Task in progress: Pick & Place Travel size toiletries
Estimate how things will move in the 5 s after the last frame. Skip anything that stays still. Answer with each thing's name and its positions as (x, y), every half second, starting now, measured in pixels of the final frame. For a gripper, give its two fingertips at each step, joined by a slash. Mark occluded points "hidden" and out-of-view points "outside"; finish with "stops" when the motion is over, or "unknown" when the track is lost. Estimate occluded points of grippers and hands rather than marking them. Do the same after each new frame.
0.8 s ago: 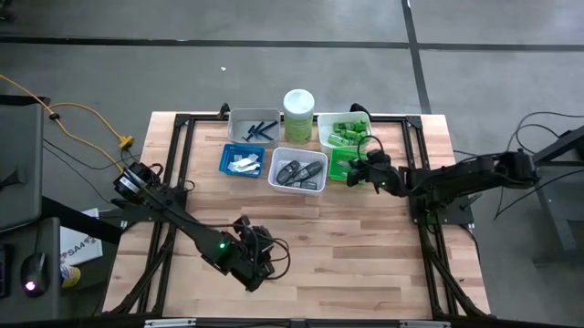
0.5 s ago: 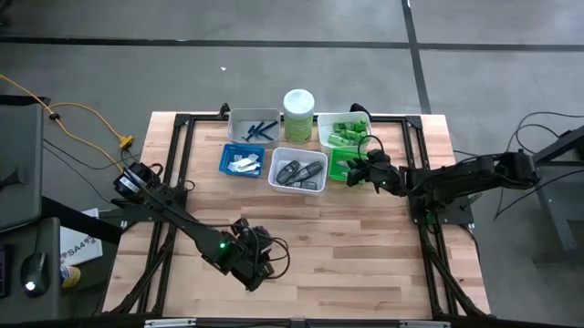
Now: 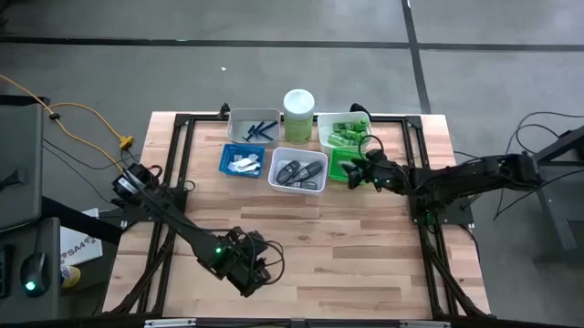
robot's left gripper: (261, 248)/(267, 258) (253, 265)/(260, 274) (249, 278)/(255, 286) (246, 280)/(253, 288) (243, 282)/(244, 284) (246, 277)/(247, 278) (270, 253)/(270, 254) (301, 229)/(301, 230) (314, 227)/(314, 228) stops
robot's right gripper: (342, 165)/(351, 160) (338, 178)/(343, 171) (339, 181)/(344, 174) (340, 181)/(344, 174) (340, 185)/(344, 178) (340, 197)/(342, 188) (341, 209)/(342, 199) (343, 228)/(342, 215) (330, 233)/(330, 219) (321, 239)/(321, 225) (321, 233)/(321, 230)

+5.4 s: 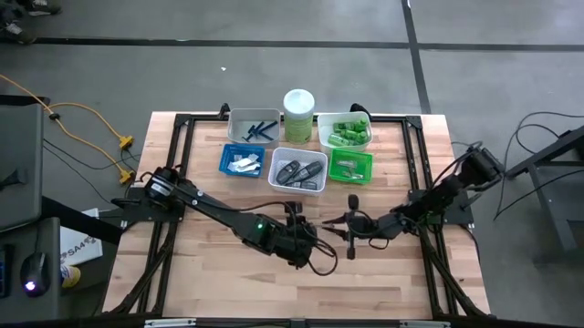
small white tube: (322, 226) (346, 178) hidden hidden hidden hidden (342, 169) stops
robot's left gripper: (313, 222)/(313, 230) (285, 194)/(288, 204) (261, 184)/(265, 194) (246, 182)/(248, 193) (234, 178)/(235, 189) (218, 170)/(220, 180) (220, 170)/(223, 180) (220, 170)/(222, 180) (228, 193)/(226, 205) (229, 201)/(227, 212) (230, 201)/(227, 212)
robot's right gripper: (321, 228)/(322, 225) (342, 182)/(343, 179) (350, 160)/(351, 159) (342, 164)/(346, 161) (338, 168)/(346, 161) (342, 181)/(345, 167) (357, 190)/(356, 176) (365, 188)/(364, 174) (367, 194)/(365, 179) stops

